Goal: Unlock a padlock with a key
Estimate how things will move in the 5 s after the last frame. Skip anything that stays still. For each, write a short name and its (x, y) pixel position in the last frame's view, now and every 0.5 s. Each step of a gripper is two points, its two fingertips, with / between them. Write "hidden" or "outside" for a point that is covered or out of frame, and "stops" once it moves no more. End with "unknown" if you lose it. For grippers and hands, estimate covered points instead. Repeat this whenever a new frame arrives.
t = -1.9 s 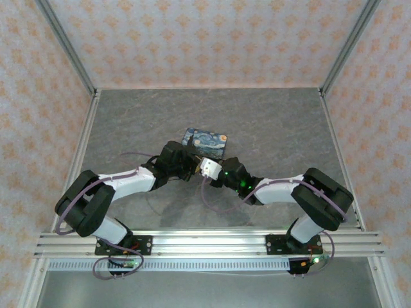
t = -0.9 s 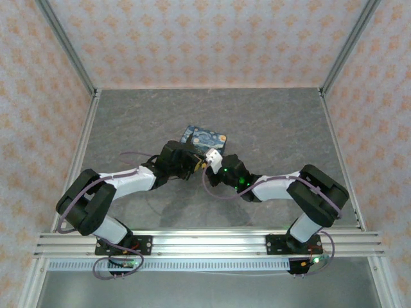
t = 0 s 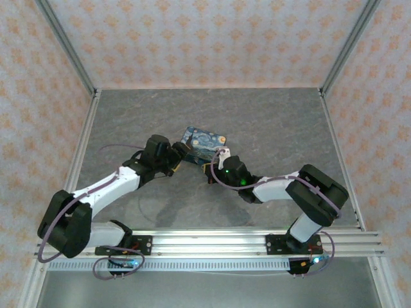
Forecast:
small silver key: hidden (205, 171) (196, 175) (196, 173) stops
robot's left gripper: (180, 163)/(189, 151) (172, 160)/(184, 148) (172, 148)/(187, 138) (175, 151)/(190, 144) (173, 159)/(188, 151) (172, 164)/(187, 156) (186, 149)/(200, 142) (192, 150)/(207, 144) stops
robot's right gripper: (199, 169)/(199, 169) (201, 175)/(201, 175) (203, 173)/(210, 173) (200, 166)/(209, 165) (201, 155)/(209, 154) (205, 160)/(213, 158) (202, 164)/(208, 161) (198, 164)/(203, 162) (195, 165)/(199, 163) (196, 168)/(199, 166) (197, 168)/(199, 167)

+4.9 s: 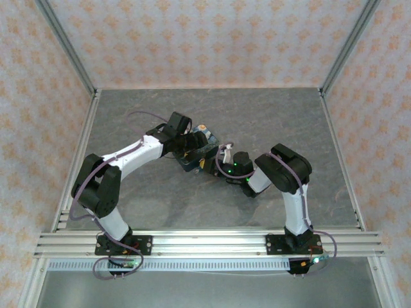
small blue padlock: (200, 166) (202, 165) (203, 165) (205, 163) (209, 159) (218, 159) (229, 176) (241, 193) (239, 201) stops
small silver key: (196, 171) (198, 170) (200, 169) (202, 167) (206, 163) (214, 164) (227, 181) (240, 199) (241, 207) stops
robot's left gripper: (192, 150)/(206, 144) (192, 150)/(206, 144) (193, 150)/(207, 144) (193, 150)/(207, 143) (193, 150)/(207, 143) (188, 147)/(204, 140) (160, 145)/(180, 137) (139, 147)/(161, 142) (139, 148)/(161, 144) (142, 148)/(164, 143) (128, 138)/(151, 130)
robot's right gripper: (197, 168)/(199, 167) (198, 168)/(199, 167) (200, 166)/(200, 166) (205, 162)/(205, 162) (207, 159)/(207, 159) (215, 155)/(215, 155) (230, 159)/(230, 159) (237, 191)/(237, 191) (232, 199)/(232, 199) (231, 183)/(239, 182) (255, 145)/(280, 142)

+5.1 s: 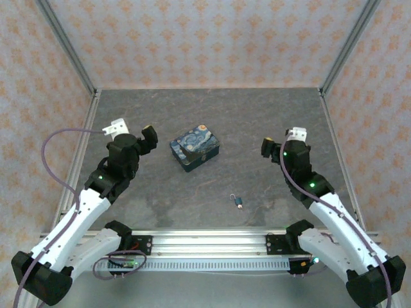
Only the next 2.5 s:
robot's left gripper: (125, 136)/(149, 128) (119, 142)/(145, 139) (120, 145)/(145, 143) (126, 145)/(150, 144) (127, 147)/(150, 147) (126, 140)/(148, 140)
robot's right gripper: (261, 142)/(287, 139) (273, 150)/(296, 151) (268, 146)/(289, 145) (271, 140)/(293, 139) stops

